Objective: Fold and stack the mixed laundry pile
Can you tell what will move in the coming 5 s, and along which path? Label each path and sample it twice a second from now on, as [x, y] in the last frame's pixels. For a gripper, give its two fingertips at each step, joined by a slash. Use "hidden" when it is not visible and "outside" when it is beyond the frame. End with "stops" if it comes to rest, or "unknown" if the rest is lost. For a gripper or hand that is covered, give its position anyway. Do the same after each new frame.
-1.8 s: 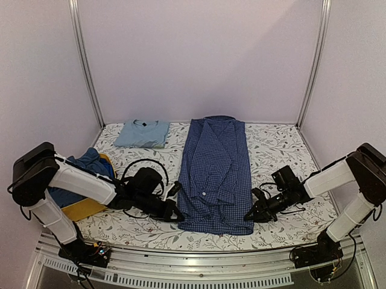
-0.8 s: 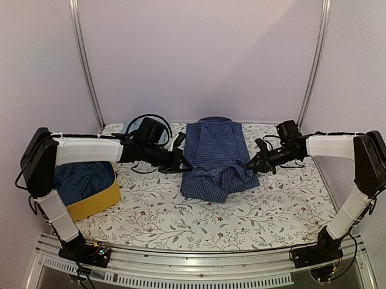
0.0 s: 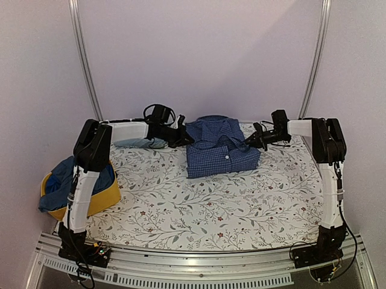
blue checked button-up shirt: [219, 148] [219, 148] [220, 150] [220, 150] [222, 160] [225, 169] [226, 170] [226, 169] [227, 166] [226, 163] [226, 163]
robot's left gripper: [193, 142]/[193, 142] [186, 147]/[194, 142] [175, 151]/[187, 144] [194, 172]/[202, 168] [193, 182]/[193, 182] [183, 189]/[191, 186] [188, 166]/[197, 165] [193, 169]/[195, 169] [197, 157]/[197, 157] [193, 164]/[195, 164] [183, 151]/[194, 149]
robot's right gripper: [244, 143]/[244, 144] [243, 139]/[246, 149] [263, 138]/[270, 151] [251, 157]/[255, 165] [248, 178]/[248, 178] [251, 186]/[258, 194] [252, 166]/[259, 173] [254, 171]/[256, 173] [256, 162]/[256, 162] [256, 163]/[256, 163] [255, 140]/[264, 146]

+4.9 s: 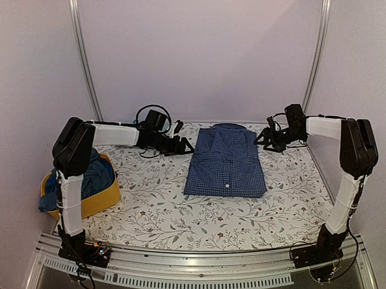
blue checked button-up shirt: [226, 163] [226, 163] [226, 163] [226, 163] [226, 163] [228, 160] [228, 160] [228, 160] [226, 181] [223, 191] [219, 197]
robot's left gripper: [183, 153]/[194, 152] [211, 176]/[219, 174] [203, 167]/[211, 164] [190, 160]/[199, 156] [188, 160]/[198, 157] [183, 158]/[196, 158] [211, 165]/[219, 187] [219, 180]/[220, 185] [222, 202]/[222, 203] [214, 215]/[215, 215] [208, 189]/[208, 190]
robot's right gripper: [255, 143]/[264, 149] [235, 172]/[241, 181] [230, 154]/[234, 158] [230, 164]/[234, 168] [228, 158]/[228, 159] [235, 155]/[235, 155] [233, 162]/[233, 162] [233, 162]/[233, 162] [227, 179]/[232, 181] [214, 177]/[217, 178] [206, 220]/[207, 220]

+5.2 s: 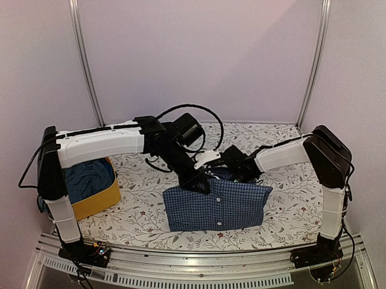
blue checked button-up shirt: [217, 203] [218, 200] [219, 194] [220, 193] [221, 193] [222, 191] [224, 188] [225, 185] [225, 184] [227, 180] [226, 179]
robot's left gripper: [208, 192]/[208, 192] [213, 180]/[213, 181] [203, 162]/[209, 171] [167, 157]/[180, 159] [175, 173]/[184, 170] [188, 163]/[188, 163] [183, 168]/[192, 167] [176, 175]/[188, 173] [197, 181]/[199, 180] [192, 170]/[200, 169] [178, 174]/[191, 173]
robot's right gripper: [204, 209]/[208, 210] [221, 159]/[227, 162] [224, 167]/[231, 171] [256, 142]/[264, 150] [246, 170]/[252, 173] [255, 171]/[255, 172] [248, 169]/[252, 172] [255, 163]/[265, 170] [254, 181]/[254, 181] [256, 175]/[256, 175] [254, 173]/[255, 177]

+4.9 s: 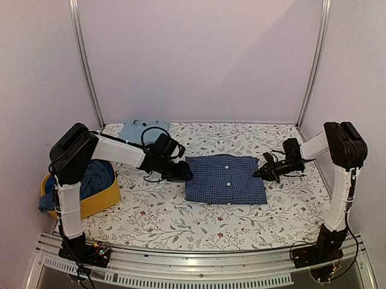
blue checked button-up shirt: [226, 179] [226, 179] [226, 179] [225, 178] [225, 178] [225, 178] [226, 179] [229, 182] [250, 179] [291, 165] [308, 154]
robot's left gripper: [183, 177]/[192, 177] [183, 167]/[197, 168] [204, 194]/[213, 193] [185, 164]/[199, 167] [244, 183]/[250, 200] [248, 201]/[248, 201] [251, 196]/[251, 196] [255, 192]/[255, 192] [227, 161]/[239, 177] [211, 166]/[225, 180] [191, 167]/[207, 180]
robot's right gripper: [255, 177]/[255, 177] [258, 151]/[265, 159] [241, 177]/[245, 185] [251, 161]/[257, 171] [267, 166]/[277, 180] [267, 180]/[276, 196] [257, 180]/[263, 197] [249, 177]/[251, 185] [263, 176]/[263, 176] [310, 153]/[311, 153] [328, 119]/[329, 119]

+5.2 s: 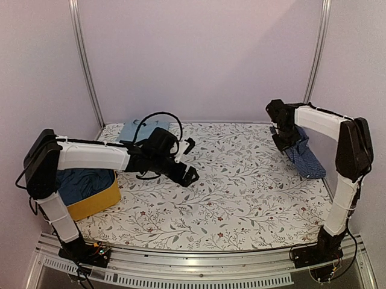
blue checked button-up shirt: [302, 153] [233, 171] [231, 172] [225, 180] [219, 191] [218, 193] [218, 193] [218, 193] [218, 193] [218, 189] [219, 186]
robot's left gripper: [180, 167]/[198, 178] [157, 162]/[176, 162] [185, 165]/[198, 164] [200, 186]/[208, 184] [182, 172]/[191, 170] [183, 169]/[191, 167] [186, 166]/[194, 165] [189, 164]/[194, 164] [191, 167]/[191, 167] [189, 152]/[189, 152] [192, 161]/[192, 161]
robot's right gripper: [288, 146]/[288, 146] [199, 172]/[210, 168] [241, 136]/[250, 140] [235, 180]/[241, 184] [250, 162]/[255, 167] [253, 178]/[259, 182] [253, 184]/[258, 186] [255, 183]/[256, 184] [255, 183]/[255, 183] [256, 174]/[257, 174] [255, 172]/[256, 172]

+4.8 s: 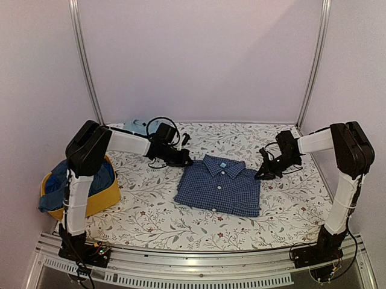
blue checked button-up shirt: [219, 187] [220, 185] [222, 183] [222, 182] [224, 182] [226, 180] [225, 179] [222, 177] [206, 161] [188, 135] [180, 126]
robot's left gripper: [191, 163]/[191, 163] [174, 145]/[192, 144] [152, 147]/[168, 141] [145, 158]/[161, 150] [144, 165]/[160, 156] [157, 175]/[170, 164] [180, 178]/[191, 165] [195, 173]/[195, 172] [184, 148]/[184, 148] [171, 119]/[171, 119] [166, 109]/[166, 109]
robot's right gripper: [256, 178]/[256, 179] [252, 149]/[262, 151] [205, 163]/[213, 159] [180, 202]/[186, 196] [184, 201]/[184, 201] [190, 179]/[191, 179] [185, 179]/[186, 178] [182, 180]/[184, 179] [199, 165]/[208, 160] [223, 166]/[234, 163] [223, 167]/[234, 163]

